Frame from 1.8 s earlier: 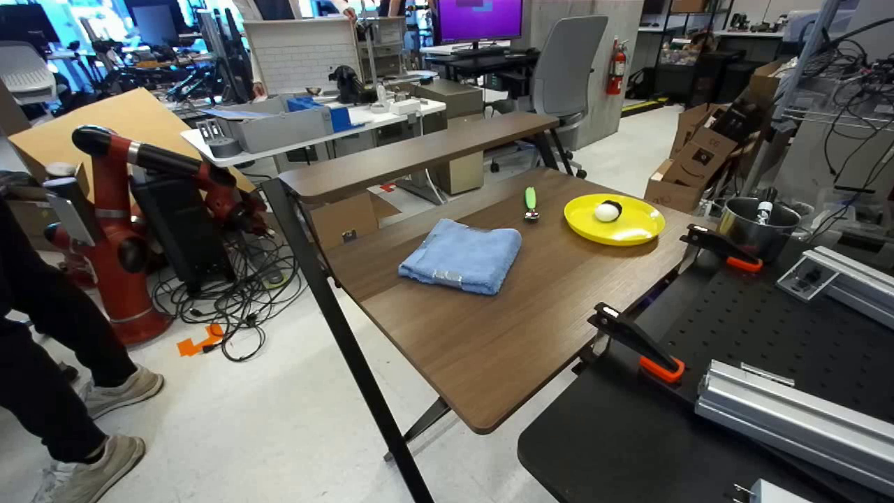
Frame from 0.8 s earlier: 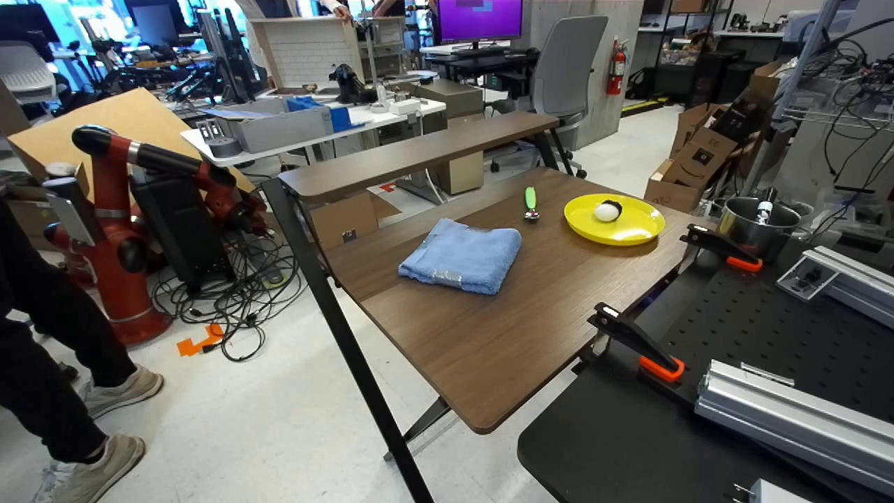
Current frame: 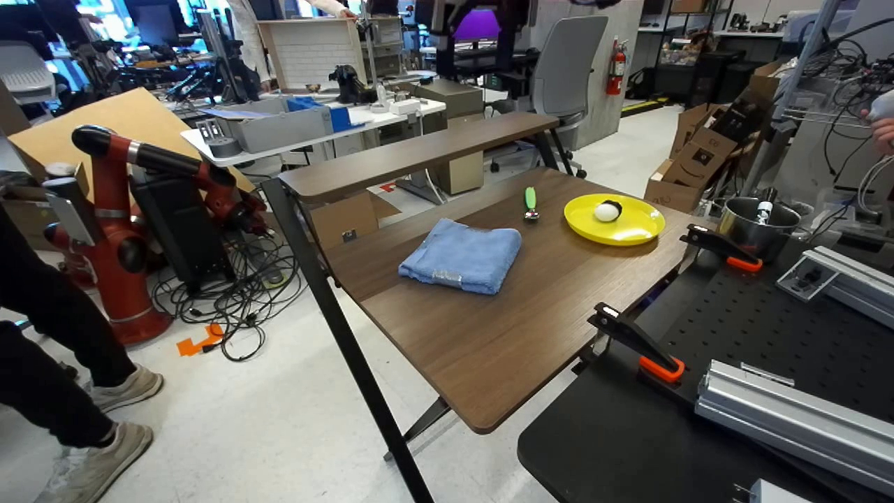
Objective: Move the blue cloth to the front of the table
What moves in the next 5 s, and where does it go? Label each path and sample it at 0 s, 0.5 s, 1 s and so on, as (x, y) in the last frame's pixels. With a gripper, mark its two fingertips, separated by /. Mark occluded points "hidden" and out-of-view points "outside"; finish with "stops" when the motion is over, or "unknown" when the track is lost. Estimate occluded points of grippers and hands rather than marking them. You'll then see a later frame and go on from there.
gripper: (501, 68)/(448, 76) (473, 132)/(424, 143) (472, 128)/(422, 139) (474, 130)/(426, 144) (482, 163)/(439, 182) (485, 197)/(447, 217) (475, 203)/(439, 223) (467, 228)/(434, 249) (463, 244)/(433, 267) (466, 255)/(436, 278) (468, 259)/(439, 282)

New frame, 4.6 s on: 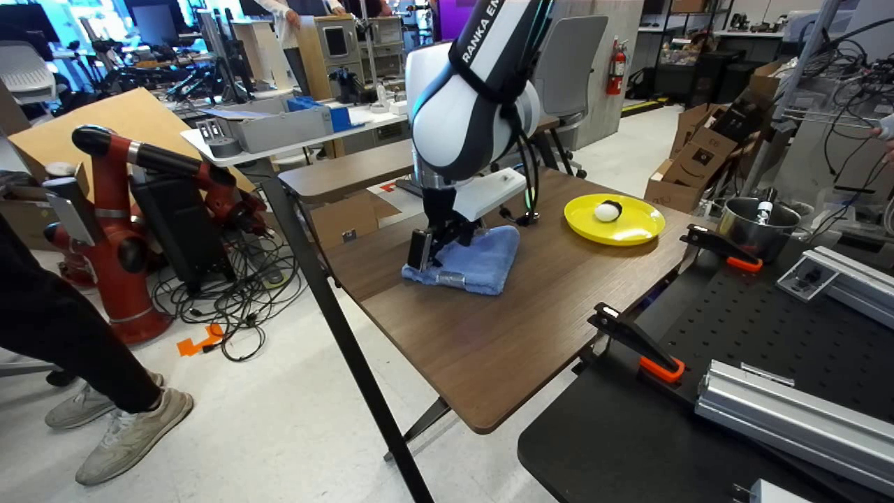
blue cloth: (464, 257) (466, 259) (471, 263) (477, 268) (494, 278) (514, 290) (531, 298) (536, 300) (538, 305) stops
gripper: (466, 257)/(437, 281) (468, 259)/(439, 283) (471, 262)/(443, 287) (479, 269)/(452, 297) (492, 278)/(468, 310) (509, 290)/(488, 325) (523, 297)/(506, 336) (526, 298)/(510, 338) (530, 303)/(515, 344) (523, 290)/(506, 331) (511, 257)/(487, 294)

